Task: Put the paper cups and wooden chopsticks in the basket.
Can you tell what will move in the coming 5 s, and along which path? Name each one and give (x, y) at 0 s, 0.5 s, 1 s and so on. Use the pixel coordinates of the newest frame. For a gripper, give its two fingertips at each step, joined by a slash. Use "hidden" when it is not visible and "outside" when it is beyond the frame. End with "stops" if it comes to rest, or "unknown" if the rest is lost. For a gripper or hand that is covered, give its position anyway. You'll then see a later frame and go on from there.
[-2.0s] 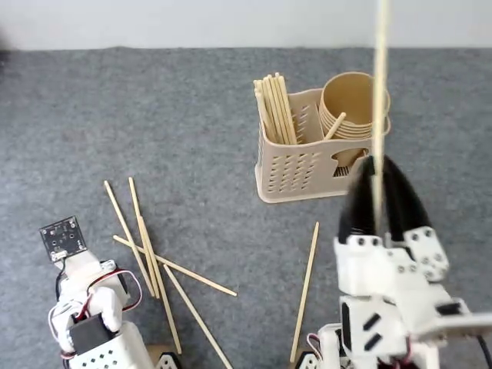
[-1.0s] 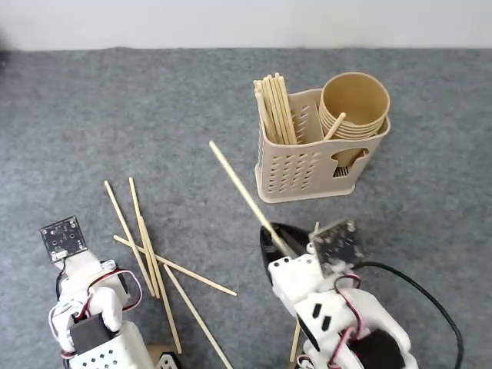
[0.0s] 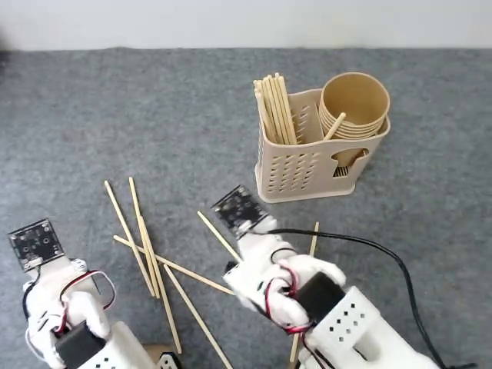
wooden chopstick: (175, 265) (175, 265) (175, 265) (188, 269) (212, 273) (228, 266) (234, 264) (234, 264) (234, 264) (242, 212) (250, 160)
right gripper: (228, 269)/(244, 260) (203, 279)/(218, 269) (198, 284)/(209, 274) (206, 285)/(214, 276) (219, 283)/(225, 276) (235, 280)/(243, 272) (234, 268)/(242, 261) (221, 251)/(229, 245) (208, 234)/(215, 228) (217, 182)/(227, 177) (227, 131)/(238, 126)

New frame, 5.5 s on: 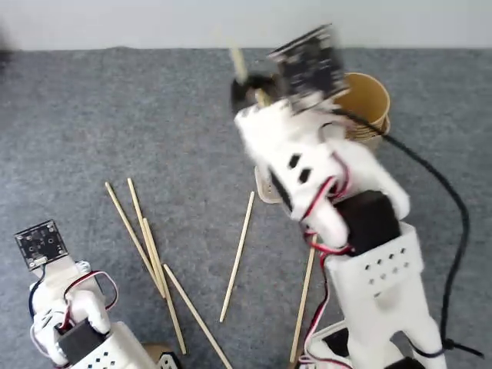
wooden chopstick: (238, 256) (238, 256) (238, 256) (238, 256) (238, 256) (238, 256) (235, 257) (231, 240) (262, 132) (286, 74) (296, 94)
wooden chopstick: (258, 108) (297, 72) (295, 111) (292, 123) stops
right gripper: (237, 80)/(249, 75) (288, 43)/(300, 42) (298, 56)/(322, 59) (263, 169)/(283, 164) (242, 213)/(261, 208) (234, 227)/(252, 225) (235, 227)/(244, 226) (221, 208)/(229, 206) (255, 101)/(268, 99) (282, 46)/(295, 45) (290, 73)/(309, 68)

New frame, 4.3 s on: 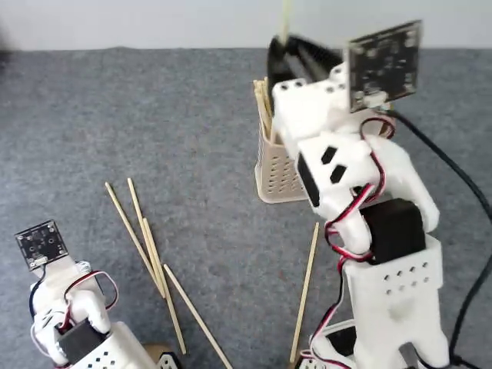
wooden chopstick: (280, 68) (296, 83) (286, 117) (280, 132) stops
wooden chopstick: (305, 291) (305, 291) (305, 291) (305, 291) (305, 291) (305, 291) (305, 291) (305, 291) (302, 290) (298, 264) (293, 200)
right gripper: (276, 37)/(291, 35) (290, 61)/(302, 59) (297, 101)/(321, 96) (305, 177)/(330, 174) (307, 243)/(329, 241) (302, 259)/(323, 258) (302, 267)/(319, 266) (304, 273)/(313, 272) (298, 268)/(307, 267) (293, 243)/(301, 242) (288, 187)/(298, 186)

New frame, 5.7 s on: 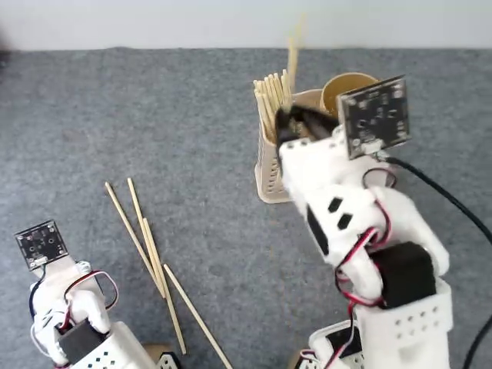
wooden chopstick: (286, 111) (299, 109) (309, 119) (311, 137) stops
wooden chopstick: (201, 323) (201, 323) (201, 323) (202, 323) (204, 322) (206, 322) (218, 291) (245, 215) (272, 139) (299, 80) (301, 77)
left gripper: (77, 272)/(85, 269) (78, 272)/(86, 269) (75, 272)/(82, 268) (67, 271)/(75, 268) stops
right gripper: (281, 108)/(293, 107) (295, 94)/(315, 92) (269, 134)/(291, 131) (212, 217)/(227, 212) (197, 241)/(209, 236) (182, 264)/(192, 259) (188, 246)/(197, 241) (225, 166)/(235, 163) (261, 86)/(273, 84) (296, 21)/(308, 20) (302, 28)/(320, 24)

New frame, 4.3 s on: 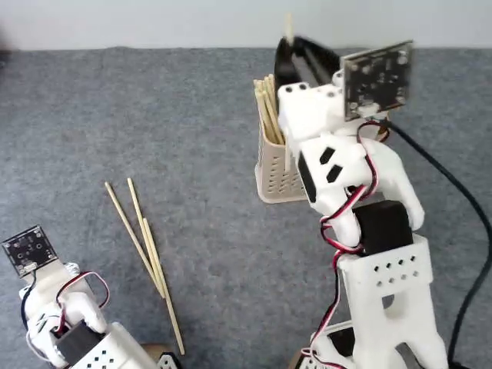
wooden chopstick: (288, 94) (306, 69) (291, 91) (271, 119) stops
wooden chopstick: (146, 238) (146, 238) (146, 238) (146, 238) (146, 238) (146, 238) (146, 238) (146, 238) (145, 237) (141, 236) (136, 220)
wooden chopstick: (165, 285) (165, 285) (165, 285) (165, 285) (165, 285) (165, 285) (165, 285) (165, 285) (162, 283) (154, 282) (137, 274)
left gripper: (64, 272)/(71, 269) (65, 272)/(72, 269) (70, 269)/(77, 266) (79, 256)/(87, 254) (87, 242)/(95, 242) (105, 240)/(113, 240) (124, 237)/(135, 238) (130, 235)/(151, 236) (130, 234)/(153, 237) (131, 232)/(149, 237) (132, 217)/(141, 220)
right gripper: (283, 38)/(296, 37) (307, 12)/(320, 10) (299, 61)/(319, 56) (312, 143)/(323, 143) (320, 203)/(328, 201) (315, 229)/(322, 227) (306, 243)/(313, 241) (302, 250)/(309, 247) stops

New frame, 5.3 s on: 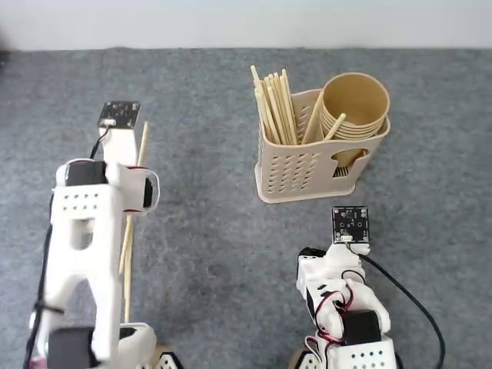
wooden chopstick: (129, 234) (129, 234) (129, 234) (129, 234) (129, 234) (129, 234) (129, 234) (129, 234) (129, 234) (129, 234) (116, 230)
wooden chopstick: (133, 198) (145, 167) (158, 137) (195, 112) (233, 88) (260, 88) (270, 127) (274, 142) stops
wooden chopstick: (128, 261) (146, 211) (165, 160) (198, 214) (231, 269) (251, 301) stops
left gripper: (129, 196)/(138, 198) (135, 146)/(146, 146) (140, 97)/(154, 94) (177, 66)/(191, 62) (214, 34)/(229, 31) (208, 29)/(222, 26) (138, 63)/(150, 60) (117, 141)/(128, 141) (124, 198)/(143, 199) (121, 202)/(141, 205) (118, 202)/(128, 205)

